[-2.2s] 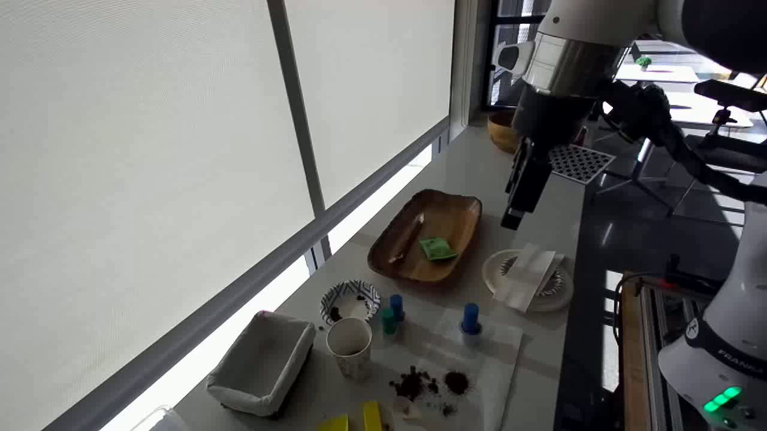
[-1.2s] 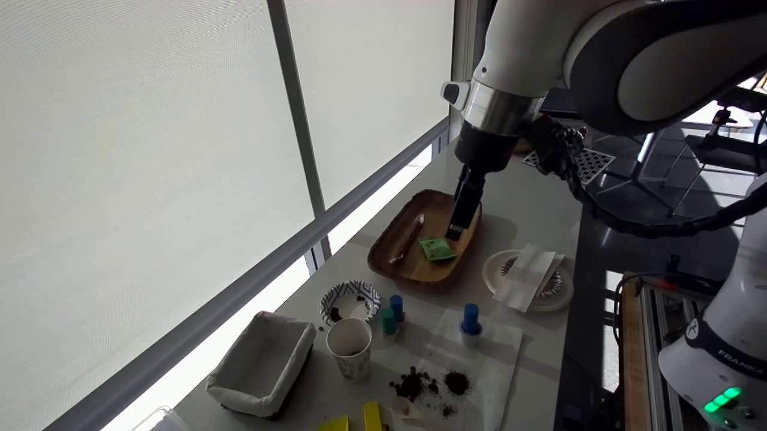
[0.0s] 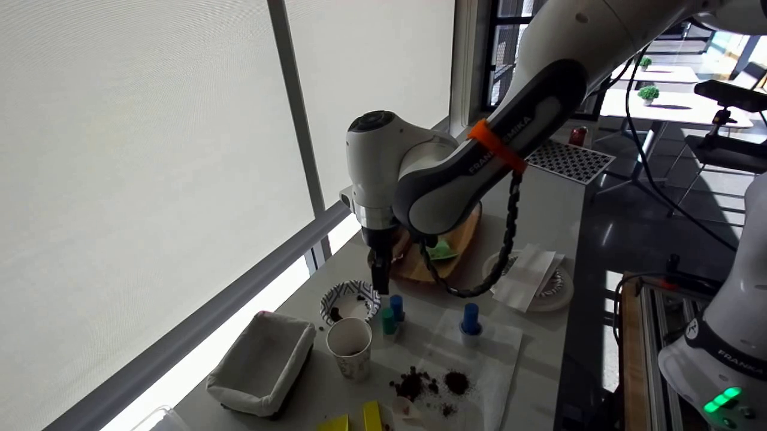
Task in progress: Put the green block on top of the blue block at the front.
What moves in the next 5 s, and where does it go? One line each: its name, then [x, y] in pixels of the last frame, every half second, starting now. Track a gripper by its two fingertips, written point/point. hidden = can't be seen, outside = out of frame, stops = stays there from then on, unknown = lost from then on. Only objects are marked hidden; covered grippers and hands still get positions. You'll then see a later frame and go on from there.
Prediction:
gripper: [387, 259]/[384, 291] [394, 267]/[390, 298] [396, 285]/[389, 317] [401, 295]/[389, 327] [405, 282]/[387, 309] [411, 275]/[393, 301] [412, 276]/[394, 302] stops

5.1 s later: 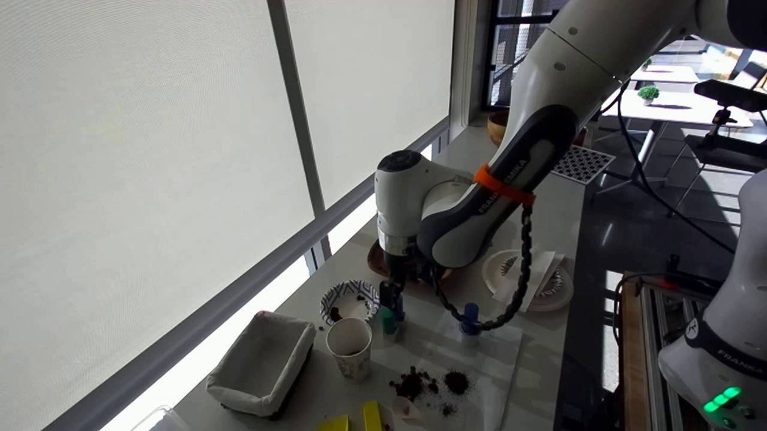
green cylindrical block: [388, 321] [390, 319] [403, 329] [423, 344] stops
blue cylindrical block: [397, 308] [396, 307] [393, 307] [390, 316] [388, 328] stops
gripper: [412, 281]/[395, 308] [403, 286]/[393, 303] [399, 289]/[392, 301] [404, 283]/[388, 310] [404, 287]/[389, 315] [400, 297]/[384, 325] [398, 301]/[386, 331] [414, 315]/[406, 348] [424, 324]/[412, 357] stops

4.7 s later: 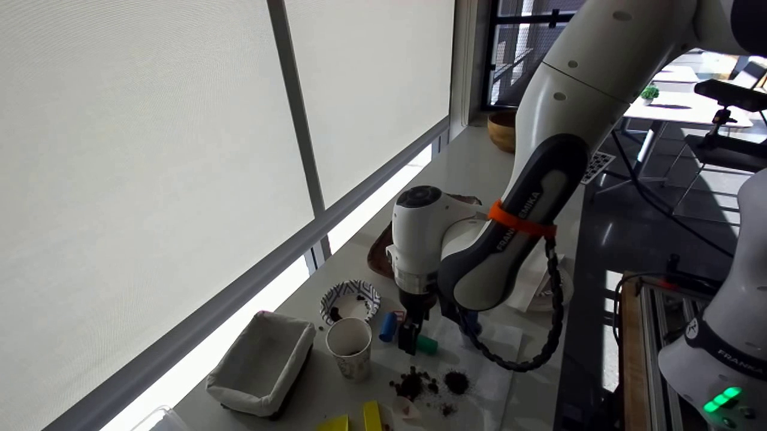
green cylindrical block: [423, 344] [423, 344] [424, 341] [433, 324] [441, 306] [452, 287] [425, 258] [419, 244] [420, 239] [425, 224] [441, 224]
gripper: [424, 319]/[411, 351] [420, 323]/[408, 355] [414, 333]/[407, 350] [411, 334]/[406, 345] [416, 307]/[411, 318] [441, 274]/[437, 286] [412, 239]/[406, 249] [409, 230]/[409, 242] [409, 228]/[409, 240] [414, 206]/[414, 214] [433, 211]/[436, 218]

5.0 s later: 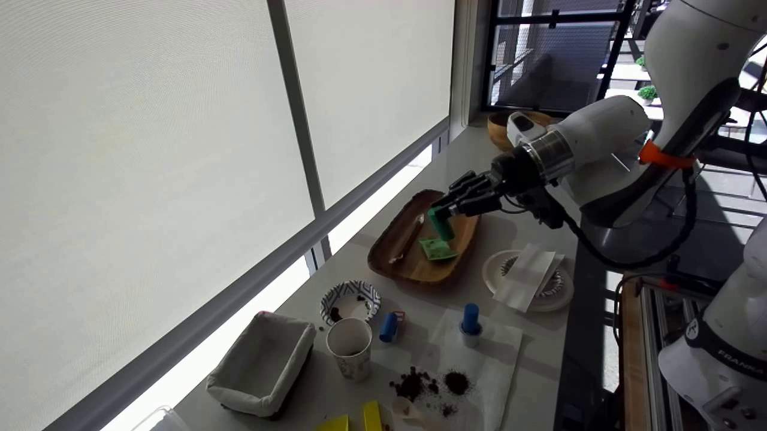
green cylindrical block: [441, 224] [452, 253] [458, 266] [463, 281] [478, 291] [476, 292] [473, 293] stops
gripper: [433, 211]/[436, 218] [443, 242]/[449, 251] [450, 255]/[458, 265] [456, 273]/[468, 284] [472, 284]/[485, 295] [471, 281]/[483, 292] [466, 283]/[478, 293] [468, 282]/[478, 292] [469, 286]/[480, 297] [467, 284]/[477, 295] [465, 283]/[474, 293]

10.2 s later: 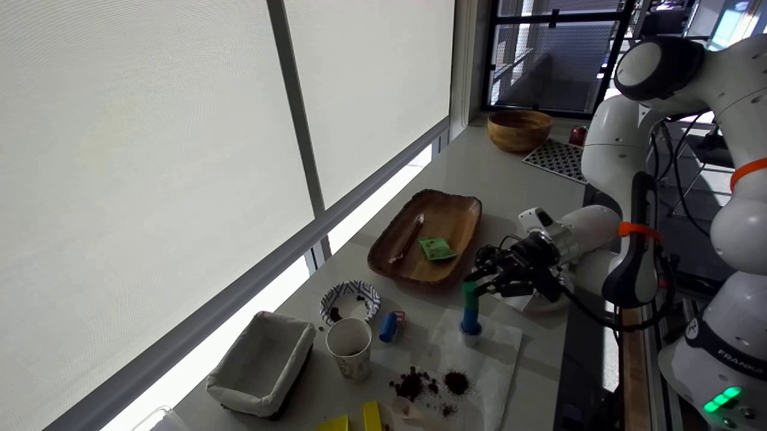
gripper: [466, 284]/[475, 294] [466, 286]/[475, 296] [466, 286]/[475, 296] [466, 286]/[475, 296] [466, 286]/[475, 296] [466, 286]/[475, 296] [466, 286]/[475, 296] [464, 280]/[482, 300] [463, 274]/[490, 302] [461, 258]/[489, 287] [452, 252]/[479, 278]

